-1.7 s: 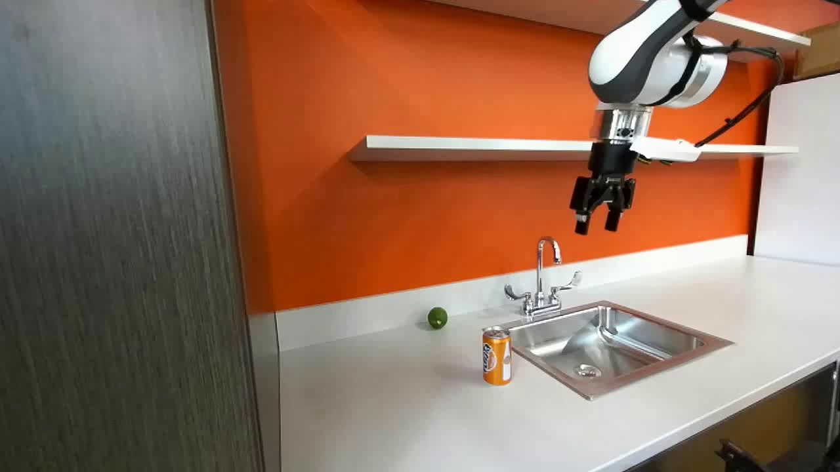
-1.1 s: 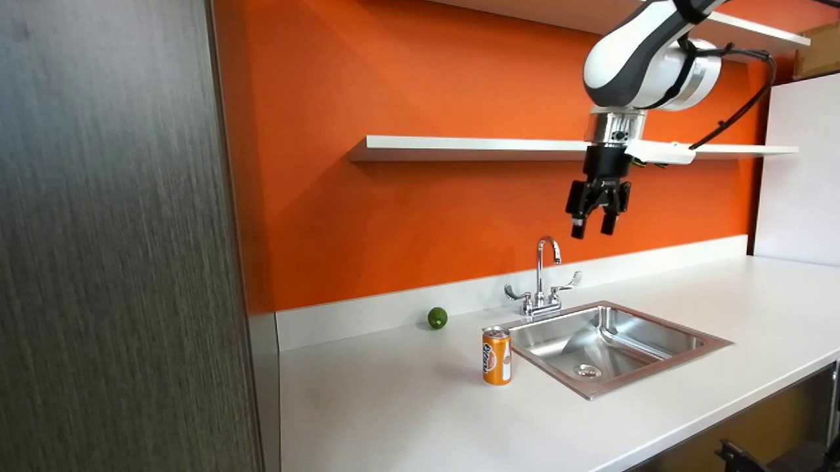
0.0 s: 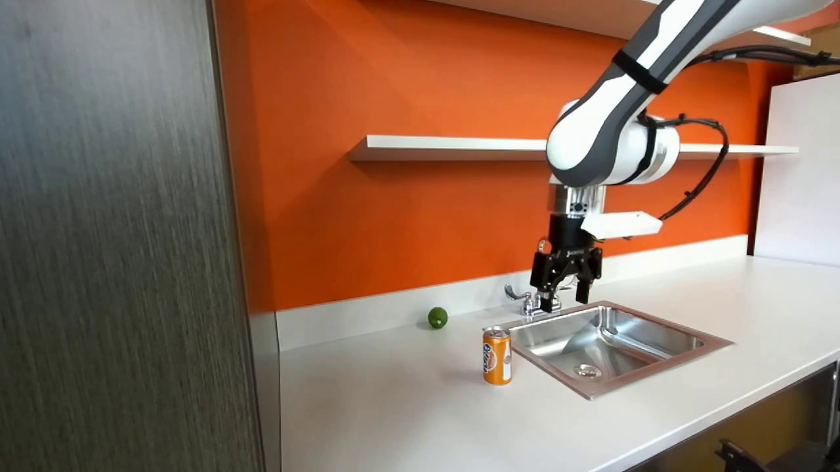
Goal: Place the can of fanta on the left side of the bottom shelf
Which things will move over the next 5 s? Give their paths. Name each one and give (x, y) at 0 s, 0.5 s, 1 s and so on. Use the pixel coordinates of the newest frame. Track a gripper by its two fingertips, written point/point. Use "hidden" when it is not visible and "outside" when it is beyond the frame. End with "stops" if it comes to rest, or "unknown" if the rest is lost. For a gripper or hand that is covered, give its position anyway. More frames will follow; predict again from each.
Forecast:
orange Fanta can: (497, 355) (497, 355) (497, 355) (497, 355) (497, 355) (497, 355) (497, 355) (497, 355) (498, 352) (498, 339) (498, 327)
gripper: (579, 302)/(548, 311) (565, 321)/(535, 332) (555, 336)/(525, 348) (541, 349)/(512, 362) (531, 357)/(502, 370) (524, 353)/(494, 365) (518, 348)/(487, 359) (516, 346)/(484, 355) (516, 345)/(484, 354) (508, 348)/(486, 354) (507, 341)/(486, 347)

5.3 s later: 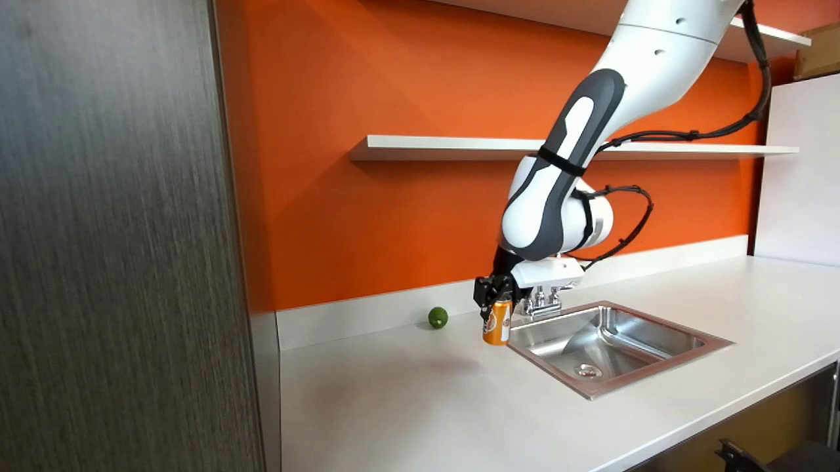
orange Fanta can: (499, 319) (502, 272) (502, 216) (499, 149) (492, 97) (477, 98) (463, 99) (456, 104) (451, 109) (446, 114) (442, 119)
gripper: (506, 314)/(485, 319) (510, 267)/(489, 272) (511, 210)/(489, 214) (508, 144)/(484, 145) (503, 88)/(479, 87) (488, 73)/(464, 72) (471, 91)/(449, 92) (464, 102)/(443, 103) (461, 109)/(440, 110) (456, 114)/(435, 115) (458, 114)/(431, 115)

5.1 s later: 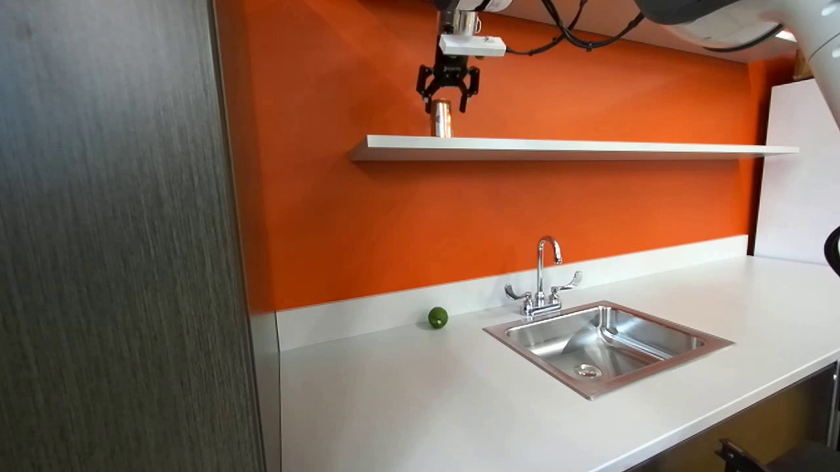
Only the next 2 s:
gripper: (460, 111)/(430, 113) (463, 106)/(432, 108) (476, 93)/(443, 95) (499, 104)/(465, 107) (528, 163)/(494, 168)

